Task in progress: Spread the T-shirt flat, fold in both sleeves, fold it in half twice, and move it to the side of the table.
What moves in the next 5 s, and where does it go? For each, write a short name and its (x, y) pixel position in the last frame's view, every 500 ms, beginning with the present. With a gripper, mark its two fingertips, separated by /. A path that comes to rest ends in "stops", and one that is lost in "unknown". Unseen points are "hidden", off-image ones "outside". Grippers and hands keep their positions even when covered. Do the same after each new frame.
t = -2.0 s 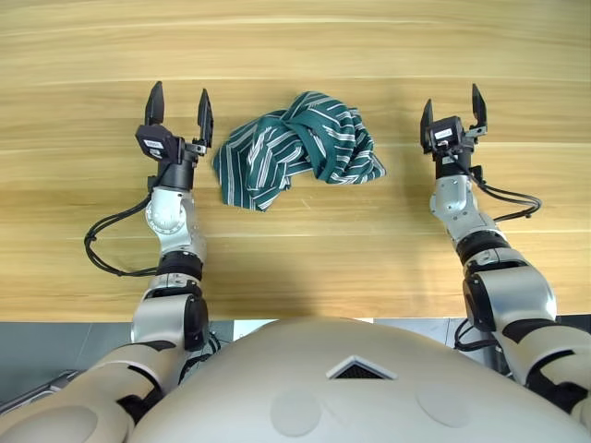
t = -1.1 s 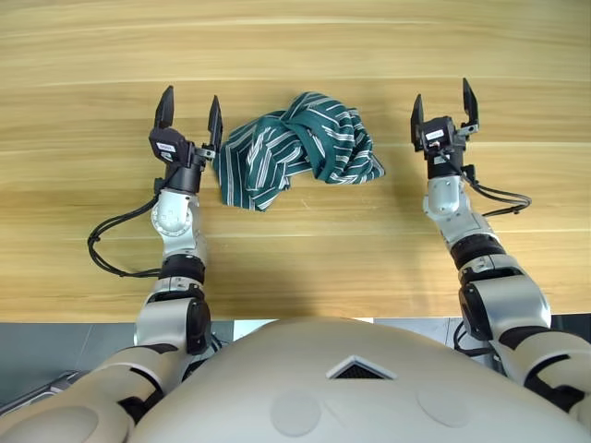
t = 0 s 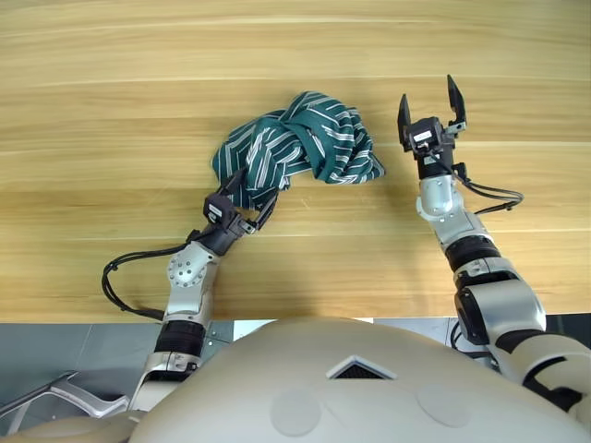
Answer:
green striped T-shirt: (295, 150) (295, 150) (295, 150) (295, 150) (295, 150) (295, 150) (297, 149) (300, 146) (296, 145) (292, 143) (315, 133)
left gripper: (248, 166)/(278, 189) (248, 165)/(280, 189) (241, 167)/(274, 186) (247, 165)/(263, 174) (252, 173)/(265, 181) (250, 174)/(265, 182) (241, 162)/(254, 166) (227, 136)/(235, 137) (217, 124)/(225, 125) (201, 124)/(209, 125) (182, 108)/(189, 112)
right gripper: (404, 93)/(449, 74) (398, 99)/(441, 80) (397, 98)/(439, 80) (395, 98)/(436, 79) (393, 98)/(435, 78) (394, 97)/(435, 78) (388, 115)/(427, 93) (358, 188)/(384, 156) (335, 188)/(349, 168) (348, 177)/(357, 166) (431, 89)/(439, 84)

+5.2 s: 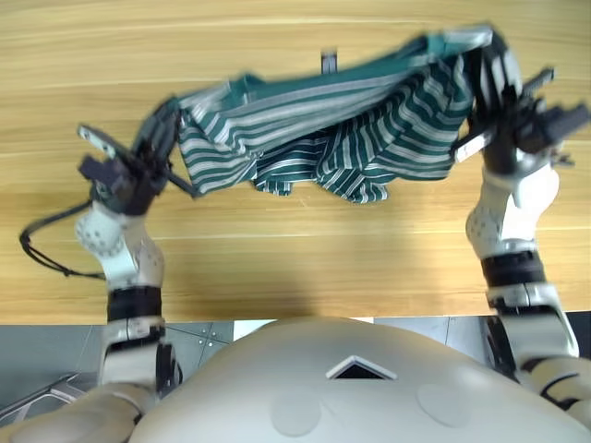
green striped T-shirt: (332, 127) (328, 132) (324, 136) (320, 140) (320, 145) (319, 150) (327, 139) (331, 135) stops
left gripper: (173, 98)/(179, 102) (191, 136)/(197, 142) (210, 175)/(215, 181) (229, 213)/(233, 220) (207, 182)/(224, 197) (186, 151)/(216, 174) (194, 147)/(223, 173) (205, 153)/(225, 179) (218, 165)/(223, 189) (213, 146)/(219, 173) (216, 152)/(220, 169)
right gripper: (482, 33)/(492, 30) (453, 96)/(461, 91) (424, 158)/(430, 152) (394, 221)/(399, 213) (387, 179)/(401, 159) (380, 137)/(403, 104) (380, 110)/(395, 82) (391, 62)/(422, 46) (409, 0)/(472, 0) (414, 11)/(467, 0) (413, 14)/(465, 0)

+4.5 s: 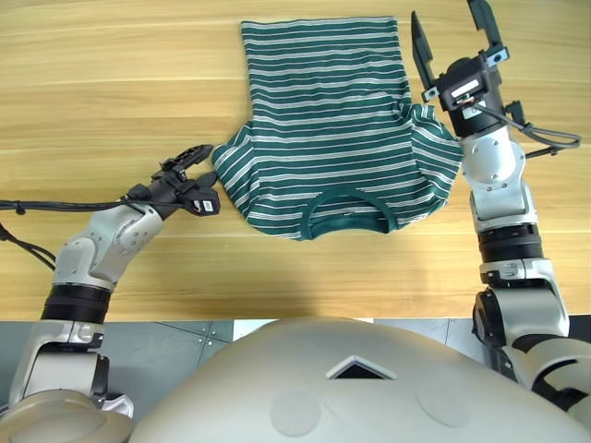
green striped T-shirt: (332, 135) (331, 135) (330, 135) (332, 133) (335, 131) (338, 129) (334, 138) (313, 147) (311, 154) stops
left gripper: (213, 146)/(219, 173) (216, 152)/(220, 169) (219, 158)/(221, 166) (239, 158)/(244, 170) (262, 157)/(271, 176) (286, 155)/(298, 182) (283, 172)/(298, 200) (242, 171)/(261, 201) (252, 166)/(269, 198) (254, 164)/(272, 196) (257, 162)/(275, 194)
right gripper: (414, 11)/(467, 0) (413, 14)/(465, 0) (412, 16)/(463, 0) (409, 21)/(458, 1) (406, 27)/(452, 3) (403, 33)/(445, 5) (416, 63)/(455, 37) (468, 171)/(495, 148) (429, 190)/(445, 169) (428, 173)/(437, 159) (428, 157)/(430, 150)

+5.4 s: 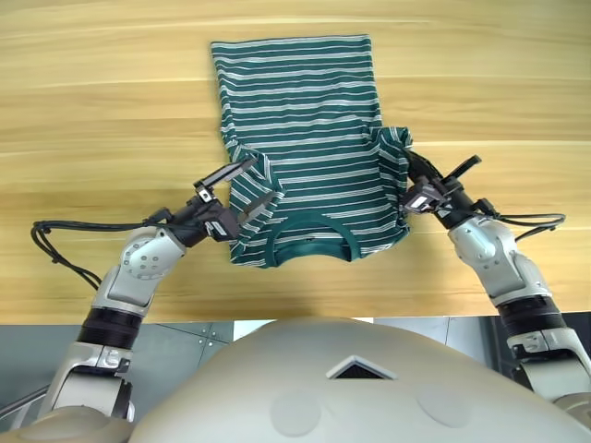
green striped T-shirt: (308, 150) (305, 150) (304, 150) (304, 150) (304, 151) (305, 151) (304, 151) (304, 151) (304, 153) (301, 150) (297, 124)
left gripper: (257, 159)/(276, 192) (256, 153)/(276, 186) (256, 150)/(276, 184) (194, 157)/(211, 187) (228, 197)/(234, 228) (256, 231)/(253, 259) (254, 234)/(252, 255) (253, 237)/(252, 250) (251, 245)/(250, 251) (243, 224)/(245, 231) (233, 133)/(237, 140)
right gripper: (404, 156)/(406, 150) (380, 149)/(381, 142) (350, 177)/(356, 166) (440, 124)/(476, 95) (419, 167)/(439, 143) (401, 204)/(409, 184) (397, 213)/(402, 197) (394, 222)/(395, 211) (392, 231)/(391, 223) (401, 203)/(399, 195) (395, 116)/(397, 108)

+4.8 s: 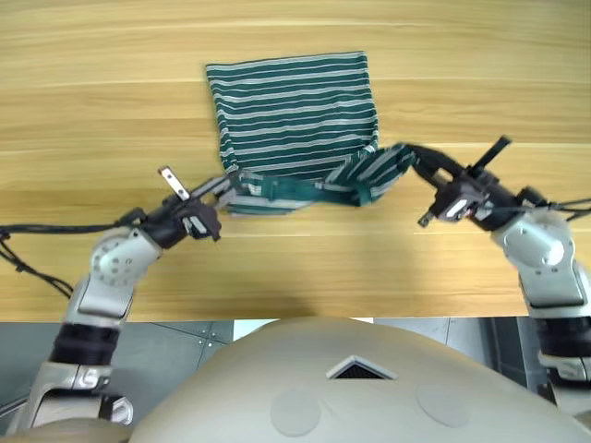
green striped T-shirt: (298, 134) (295, 110) (301, 98) (296, 96) (294, 95) (298, 116) (300, 124) (299, 126) (302, 139) (309, 143) (311, 141)
left gripper: (236, 174)/(239, 180) (227, 71)/(233, 79) (223, 51)/(230, 59) (211, 54)/(231, 64) (163, 16)/(196, 28) (135, 14)/(175, 25) (228, 24)/(252, 54) (284, 68)/(296, 103) (235, 82)/(262, 108) (177, 55)/(217, 64) (197, 97)/(224, 113)
right gripper: (406, 153)/(407, 145) (379, 61)/(382, 54) (377, 34)/(381, 26) (358, 40)/(373, 14) (242, 122)/(246, 92) (283, 192)/(282, 168) (346, 140)/(369, 107) (334, 112)/(363, 73) (320, 149)/(341, 116) (331, 227)/(337, 199) (352, 213)/(360, 186)

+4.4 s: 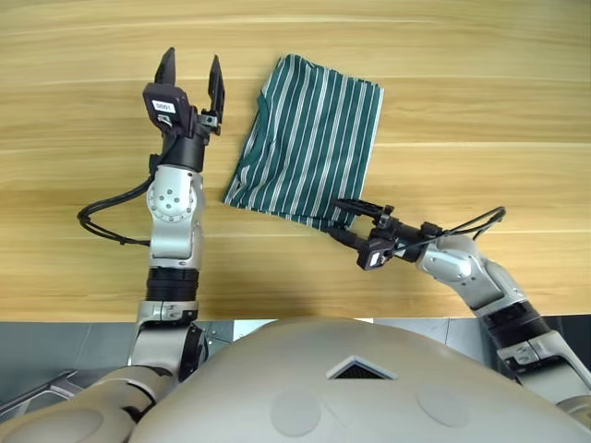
green striped T-shirt: (308, 143) (310, 141) (312, 139) (314, 138) (315, 138) (315, 137) (315, 135) (317, 142) (318, 160) (318, 150) (319, 130)
left gripper: (173, 47)/(216, 54) (193, 88)/(223, 103) (213, 130)/(229, 152) (233, 171)/(235, 200) (261, 183)/(256, 205) (267, 188)/(260, 201) (267, 184)/(260, 194) (266, 190)/(260, 199) (266, 212)/(264, 221) (262, 169)/(264, 179) (261, 111)/(263, 121)
right gripper: (327, 230)/(332, 202) (348, 216)/(356, 189) (369, 202)/(379, 176) (391, 188)/(402, 162) (382, 194)/(391, 167) (372, 205)/(377, 178) (364, 207)/(367, 189) (362, 214)/(364, 204) (376, 216)/(378, 209) (386, 153)/(390, 145) (377, 95)/(382, 86)

